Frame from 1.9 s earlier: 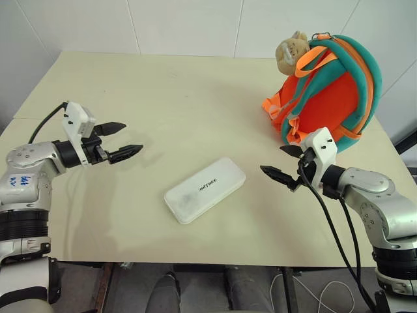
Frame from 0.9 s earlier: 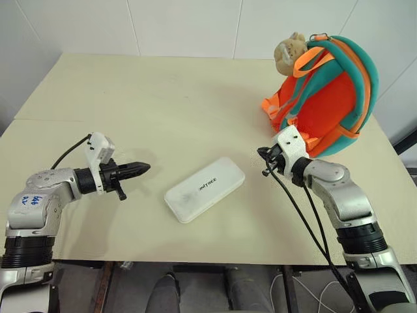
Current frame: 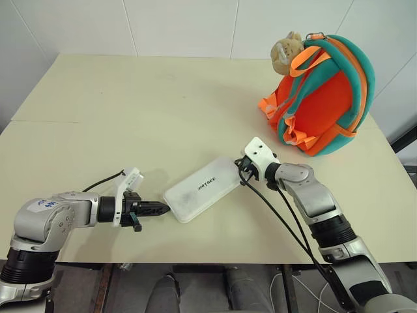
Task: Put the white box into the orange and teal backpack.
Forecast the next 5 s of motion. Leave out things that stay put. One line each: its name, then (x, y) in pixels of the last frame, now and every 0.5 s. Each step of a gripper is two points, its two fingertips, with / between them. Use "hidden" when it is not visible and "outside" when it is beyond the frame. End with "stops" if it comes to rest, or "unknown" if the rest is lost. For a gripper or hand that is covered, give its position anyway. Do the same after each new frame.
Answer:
white box: (205, 190) (208, 192) (208, 200) (210, 202) (211, 203) (211, 203) (211, 203) (211, 203) (218, 202) (225, 202) (224, 198)
left gripper: (171, 209)/(167, 207) (169, 203)/(166, 202) (168, 194)/(165, 192) (168, 193)/(166, 191) (164, 185)/(160, 183) (165, 183)/(150, 177) (171, 197)/(161, 199) (180, 191)/(171, 198) (190, 195)/(181, 200) (194, 195)/(187, 199) (194, 186)/(188, 191)
right gripper: (235, 162)/(237, 160) (244, 175)/(246, 173) (250, 199)/(251, 197) (252, 200)/(253, 198) (258, 194)/(262, 190) (265, 189)/(282, 174) (263, 188)/(280, 175) (264, 188)/(281, 175) (260, 187)/(276, 174) stops

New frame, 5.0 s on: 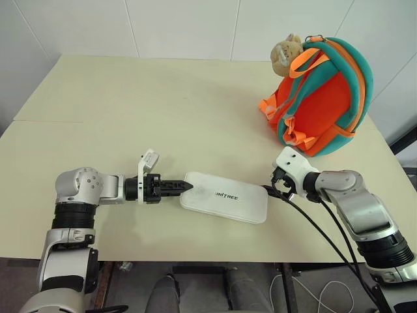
white box: (224, 198) (220, 185) (207, 155) (205, 143) (194, 131) (152, 112) (132, 104) (138, 108) (121, 93) (147, 103) (167, 108)
orange and teal backpack: (326, 97) (326, 97) (326, 97) (325, 95) (321, 93) (303, 96) (265, 114) (251, 132) (255, 136) (258, 135) (266, 136)
tan plush keychain: (291, 55) (291, 55) (291, 55) (289, 53) (284, 48) (256, 62) (209, 85) (197, 126) (208, 134) (212, 130) (217, 123)
left gripper: (194, 186)/(188, 191) (184, 172)/(179, 179) (167, 153)/(164, 163) (164, 146)/(162, 158) (154, 137)/(154, 149) (114, 120)/(116, 134) (95, 112)/(98, 126) (101, 115)/(104, 128) (76, 104)/(78, 119) (100, 105)/(88, 105) (121, 108)/(108, 97)
right gripper: (259, 186)/(276, 173) (264, 181)/(282, 168) (283, 134)/(301, 128) (272, 103)/(293, 94) (276, 85)/(291, 78) (251, 92)/(273, 87) (216, 110)/(231, 109) (221, 162)/(231, 158) (234, 171)/(242, 167) (236, 168)/(244, 164) (237, 166)/(244, 162)

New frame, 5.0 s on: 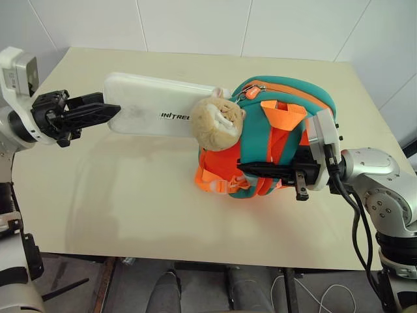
white box: (167, 108) (164, 110) (173, 117) (218, 130) hidden hidden hidden hidden hidden hidden hidden
tan plush keychain: (217, 123) (222, 134) (232, 150) (224, 141) (220, 134) (217, 136) (217, 136) (202, 132) (183, 127) (177, 144) (183, 160)
left gripper: (121, 108)/(108, 97) (114, 106)/(102, 91) (122, 106)/(111, 85) (180, 115)/(173, 98) (220, 128)/(216, 117) (204, 137)/(195, 108) (211, 155)/(203, 117) (197, 151)/(190, 123) (179, 142)/(173, 128) (172, 155)/(168, 149) (180, 172)/(176, 166)

